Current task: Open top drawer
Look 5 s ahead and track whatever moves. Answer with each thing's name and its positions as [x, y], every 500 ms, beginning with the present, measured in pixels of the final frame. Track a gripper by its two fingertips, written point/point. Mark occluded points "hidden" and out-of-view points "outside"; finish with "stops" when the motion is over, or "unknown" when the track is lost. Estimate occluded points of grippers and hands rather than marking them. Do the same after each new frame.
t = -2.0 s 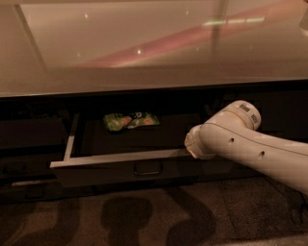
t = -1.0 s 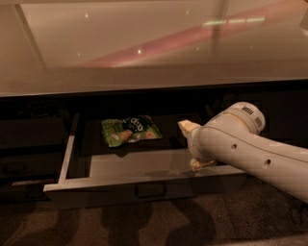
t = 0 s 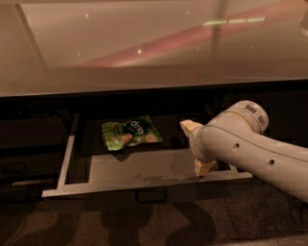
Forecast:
robot gripper: [181, 123]/[199, 175] [182, 124]/[200, 176] [182, 125]/[201, 178] [183, 131]/[204, 188] [184, 147]/[210, 213] [199, 188]/[222, 244] [198, 187]/[220, 244] [195, 177]/[216, 240] [197, 162]/[214, 227] [197, 166]/[211, 220] [198, 179]/[205, 205]

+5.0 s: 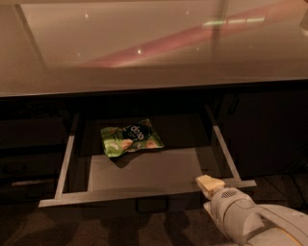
robot gripper: [198, 179]/[205, 205] [198, 187]/[199, 192] [189, 182]/[191, 187] [186, 176]/[188, 181] [181, 157]/[183, 162] [183, 156]/[184, 161] [182, 156]/[183, 161] [180, 156]/[181, 161] [180, 159]/[181, 164] [172, 169]/[172, 174] [170, 175]/[170, 180]

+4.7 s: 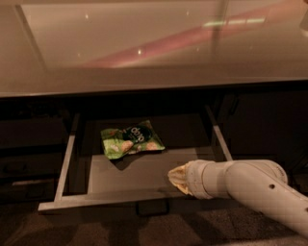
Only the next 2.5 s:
grey drawer with black handle: [147, 166] [147, 168] [148, 172] [148, 175] [149, 185] [150, 195]
green chip bag: [131, 141] [131, 143] [131, 147] [131, 149] [132, 160] [132, 171]
robot gripper: [169, 172]/[169, 178] [170, 177]/[170, 182] [173, 183]/[173, 188] [174, 182]/[177, 195] [175, 172]/[185, 213] [176, 165]/[192, 229]

